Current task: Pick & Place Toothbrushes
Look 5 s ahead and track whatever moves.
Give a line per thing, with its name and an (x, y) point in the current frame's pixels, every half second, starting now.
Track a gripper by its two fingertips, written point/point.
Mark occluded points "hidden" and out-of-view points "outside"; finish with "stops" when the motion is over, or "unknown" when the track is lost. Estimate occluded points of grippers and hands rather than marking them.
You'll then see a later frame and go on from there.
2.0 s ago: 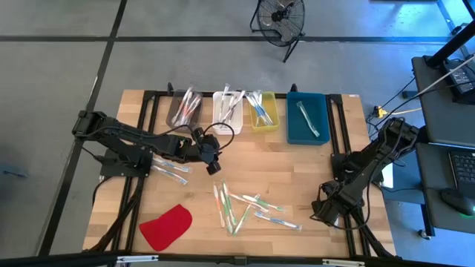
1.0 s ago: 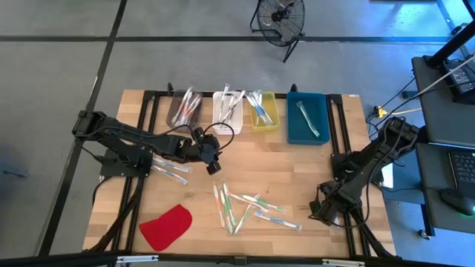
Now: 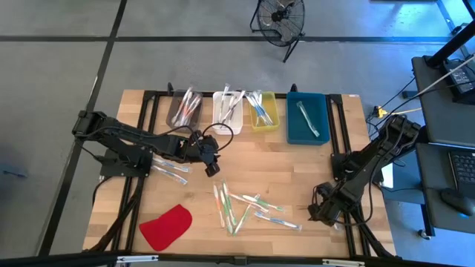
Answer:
blue wrapped toothbrush: (326, 211) (316, 211) (301, 204) (282, 187) (266, 166) (259, 143) (259, 120) (261, 100) (268, 97) (267, 102) (266, 105)
robot's left gripper: (216, 148)/(220, 156) (216, 148)/(220, 156) (215, 148)/(219, 156) (215, 151)/(218, 159) (209, 155)/(212, 163) (209, 161)/(211, 169) (212, 169)/(212, 178) (217, 172)/(215, 182) (221, 177)/(218, 186) stops
robot's right gripper: (328, 212)/(328, 212) (319, 214)/(320, 214) (301, 207)/(302, 207) (283, 191)/(283, 191) (264, 169)/(265, 169) (257, 147)/(257, 147) (254, 123)/(254, 123) (264, 104)/(264, 103) (269, 101)/(270, 101) (269, 106)/(269, 106) (267, 109)/(268, 108)

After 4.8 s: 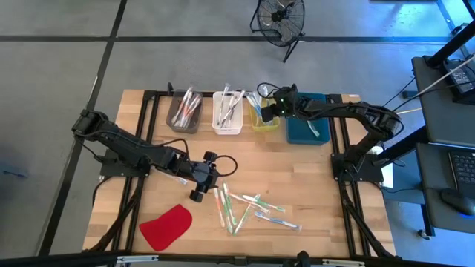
robot's left gripper: (221, 177)/(218, 186) (221, 177)/(218, 186) (221, 177)/(218, 186) (221, 177)/(218, 186) (220, 177)/(217, 186) (219, 186)/(214, 194) (221, 196)/(214, 203) (219, 197)/(213, 204) (217, 195)/(212, 201) (212, 198)/(210, 201) (211, 199)/(210, 201)
robot's right gripper: (268, 108)/(268, 108) (267, 107)/(268, 106) (268, 110)/(269, 110) (266, 113)/(268, 112) (266, 113)/(268, 112) (264, 113)/(270, 111) (269, 109)/(273, 107) (271, 109)/(274, 108) (270, 122)/(272, 120) (274, 130)/(275, 128) (278, 141)/(279, 140)

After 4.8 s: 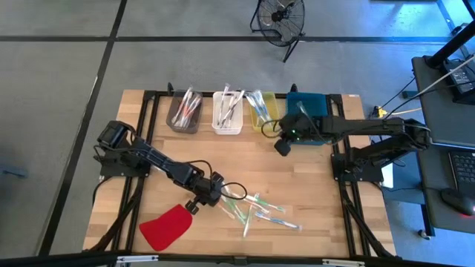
orange wrapped toothbrush: (219, 205) (215, 201) (211, 197) hidden hidden (200, 111) (193, 105) (188, 103) (188, 105) (187, 107) (188, 109)
robot's left gripper: (211, 199)/(210, 201) (209, 200)/(208, 201) (207, 198)/(206, 200) (209, 183)/(208, 185) (207, 149)/(208, 151) (201, 125)/(203, 127) (189, 110)/(190, 111) (182, 109)/(184, 110) (182, 112)/(184, 113) stops
robot's right gripper: (279, 135)/(280, 133) (280, 149)/(280, 148) (274, 159)/(274, 158) (271, 165)/(272, 164) (271, 165)/(271, 164) (271, 165)/(271, 164) (270, 165)/(271, 164) (271, 165)/(271, 164) (269, 165)/(270, 164) (270, 165)/(270, 164) (270, 172)/(270, 170)

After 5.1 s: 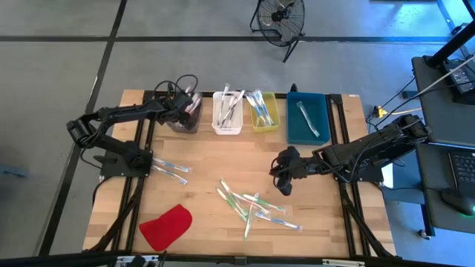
green wrapped toothbrush: (263, 203) (263, 203) (263, 203) (263, 203) (263, 203) (263, 203) (263, 203) (263, 203) (263, 203) (263, 203) (266, 194)
robot's left gripper: (180, 113)/(185, 117) (178, 111)/(186, 117) (183, 112)/(191, 118) (198, 127)/(204, 135) (209, 147)/(214, 156) (210, 153)/(214, 163) stops
robot's right gripper: (270, 173)/(271, 171) (270, 184)/(271, 177) (269, 191)/(269, 185) (269, 194)/(268, 188) (272, 192)/(271, 186) (275, 198)/(275, 193) (278, 201)/(278, 195) (283, 210)/(283, 204) (279, 214)/(279, 206) (278, 213)/(280, 206) (280, 204)/(281, 203)

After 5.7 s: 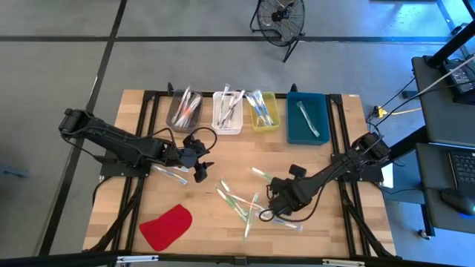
green wrapped toothbrush: (271, 179) (272, 159) (281, 142) (295, 125) (299, 117) (304, 109) (305, 107) (302, 111) (302, 113) stops
robot's left gripper: (210, 153)/(214, 163) (210, 154)/(214, 164) (210, 154)/(214, 164) (210, 154)/(214, 164) (210, 154)/(213, 165) (210, 155)/(213, 165) (210, 155)/(213, 165) (210, 155)/(213, 165) (210, 156)/(213, 167) (210, 162)/(212, 172) (201, 181)/(200, 192)
robot's right gripper: (286, 188)/(287, 187) (288, 168)/(288, 167) (297, 153)/(297, 152) (304, 136)/(305, 135) (312, 122)/(312, 122) (314, 119)/(315, 119) (313, 128)/(314, 128) stops

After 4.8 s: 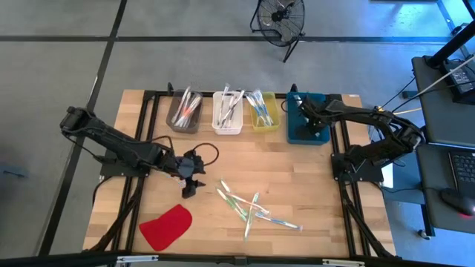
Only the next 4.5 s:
gray wrapped toothbrush: (169, 174) hidden hidden hidden hidden hidden hidden (173, 182) (179, 180) (194, 177)
robot's left gripper: (205, 174)/(205, 185) (187, 184)/(187, 195) (177, 180)/(177, 192) (178, 178)/(177, 189) (180, 172)/(179, 183) (182, 174)/(180, 182) (181, 178)/(181, 182) (186, 180)/(186, 181) (192, 178)/(192, 179) (210, 172)/(210, 173)
robot's right gripper: (312, 130)/(312, 130) (311, 131)/(311, 131) (308, 133)/(310, 132) (304, 129)/(310, 126) (308, 130)/(312, 128) (313, 130)/(314, 129) (312, 131)/(312, 131) (310, 135)/(311, 134) (308, 142)/(308, 141) (300, 154)/(300, 153)

